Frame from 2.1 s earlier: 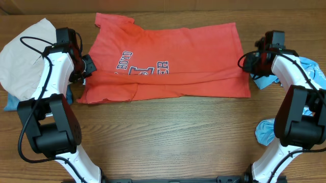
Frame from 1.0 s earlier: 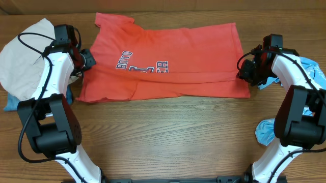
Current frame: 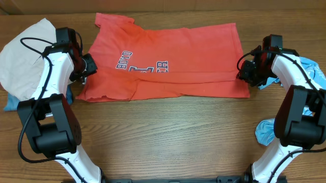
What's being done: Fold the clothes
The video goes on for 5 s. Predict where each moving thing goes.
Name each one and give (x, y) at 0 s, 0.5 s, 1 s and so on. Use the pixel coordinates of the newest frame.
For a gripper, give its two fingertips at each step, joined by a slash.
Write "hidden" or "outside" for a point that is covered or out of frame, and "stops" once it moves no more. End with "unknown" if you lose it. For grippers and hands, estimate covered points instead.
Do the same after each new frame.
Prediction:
red t-shirt: (162, 62) (162, 62) (162, 62) (162, 62) (162, 62) (162, 62) (162, 62) (163, 64) (167, 70) stops
robot's left gripper: (86, 75)/(93, 71) (88, 79)/(95, 75) (94, 77)/(94, 77) (88, 63)/(91, 62) (90, 74)/(95, 72) (102, 87)/(107, 85) (101, 100)/(107, 98) (100, 101)/(106, 99) (95, 118)/(100, 116) (94, 121)/(97, 120) (85, 105)/(97, 99)
robot's right gripper: (237, 77)/(245, 81) (237, 78)/(245, 81) (237, 78)/(245, 81) (237, 77)/(245, 81) (237, 75)/(247, 78) (241, 84)/(253, 89) (243, 95)/(247, 96) (247, 103)/(247, 103) (256, 116)/(256, 116) (255, 114)/(260, 116) (255, 114)/(261, 115)

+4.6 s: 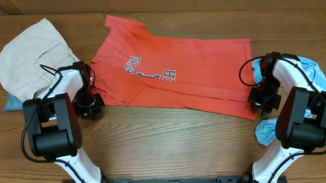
red t-shirt: (169, 71) (169, 71) (165, 74) (159, 78) (156, 79) stops
robot's left gripper: (94, 119)/(98, 117) (85, 103)/(97, 96) (93, 101)/(94, 101) (78, 119)/(78, 119) (75, 111)/(85, 105) (69, 74)/(89, 65) (78, 36)/(100, 31) (89, 36)/(108, 33) (96, 40)/(108, 38) (103, 43)/(104, 42) (98, 37)/(99, 37)
robot's right gripper: (255, 114)/(261, 116) (255, 114)/(261, 115) (255, 113)/(261, 115) (255, 113)/(261, 115) (254, 112)/(260, 114) (253, 71)/(267, 76) (247, 72)/(261, 76) (247, 73)/(261, 77) (247, 72)/(261, 76) (250, 57)/(262, 60) (230, 39)/(246, 40)

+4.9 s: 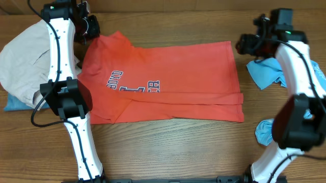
red t-shirt: (155, 81) (156, 81) (156, 82) (156, 82) (157, 82) (157, 82) (157, 83) (158, 87) (157, 90) (159, 99) (159, 100)
robot's left gripper: (98, 36)/(99, 35) (98, 39)/(99, 38) (100, 39)/(101, 38) (100, 40)/(101, 39) (100, 41)/(101, 40) (100, 41)/(101, 40) (101, 47)/(101, 47) (97, 54)/(97, 54) (89, 57)/(89, 57) (91, 85)/(91, 85) (92, 101)/(92, 101)
robot's right gripper: (235, 45)/(250, 47) (223, 45)/(237, 46) (219, 45)/(229, 45) (227, 46)/(229, 46) (231, 45)/(236, 46) (232, 43)/(232, 43) (235, 53)/(235, 53) (245, 61)/(245, 61) (246, 76)/(246, 76) (247, 87)/(247, 87) (245, 99)/(245, 99)

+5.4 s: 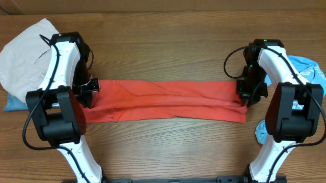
red t-shirt: (159, 100) (159, 100) (159, 100) (159, 100) (159, 100) (159, 100) (167, 100) (187, 99) (173, 99) (165, 100) (163, 100)
robot's left gripper: (89, 108)/(89, 108) (88, 109)/(88, 109) (83, 109)/(93, 107) (82, 106)/(94, 104) (82, 105)/(94, 103) (83, 105)/(95, 103) (86, 103)/(93, 101) (89, 96)/(96, 94) stops
robot's right gripper: (243, 106)/(247, 107) (243, 109)/(248, 109) (242, 108)/(248, 109) (243, 106)/(250, 107) (241, 99)/(250, 103) (232, 106)/(241, 110) (237, 103)/(238, 104) (264, 89)/(264, 89) (211, 88)/(212, 88) (189, 90)/(189, 90) (185, 93)/(186, 93)

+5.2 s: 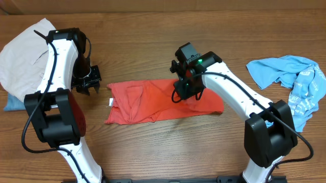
red t-shirt: (163, 100) (163, 99) (163, 99) (163, 99) (158, 99) (124, 94) (122, 90) (132, 93) (135, 94) stops
robot's left gripper: (91, 95)/(98, 92) (90, 95)/(98, 92) (94, 94)/(108, 89) (115, 103)/(128, 100) (121, 106)/(121, 106) (78, 86)/(79, 86) (96, 67)/(97, 67) (131, 74)/(133, 74) (145, 82)/(148, 82) (140, 83)/(141, 83) (128, 85)/(131, 85)
robot's right gripper: (180, 96)/(184, 94) (175, 97)/(183, 93) (192, 83)/(204, 80) (219, 76)/(232, 76) (220, 77)/(233, 77) (220, 77)/(233, 77) (220, 77)/(233, 78) (220, 77)/(233, 78) (220, 77)/(233, 78) (209, 76)/(222, 76) (164, 79)/(175, 75)

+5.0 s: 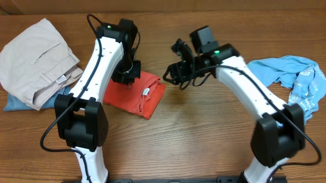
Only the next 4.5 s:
red t-shirt: (135, 94) (137, 94) (139, 95) (139, 95) (141, 96) (150, 95) (159, 94) stops
robot's left gripper: (128, 85)/(131, 85) (135, 104)/(138, 104) (137, 109)/(142, 109) (137, 109)/(143, 109) (137, 109)/(143, 109) (137, 110)/(143, 110) (137, 109)/(142, 108) (127, 91)/(134, 89) (131, 84)/(136, 80) (122, 66)/(127, 62)
robot's right gripper: (164, 79)/(175, 75) (157, 81)/(167, 79) (156, 82)/(164, 80) (155, 79)/(160, 77) (162, 85)/(163, 85) (182, 92)/(182, 92) (191, 103)/(194, 103) (200, 100)/(203, 100) (204, 90)/(208, 90) (202, 87)/(205, 86)

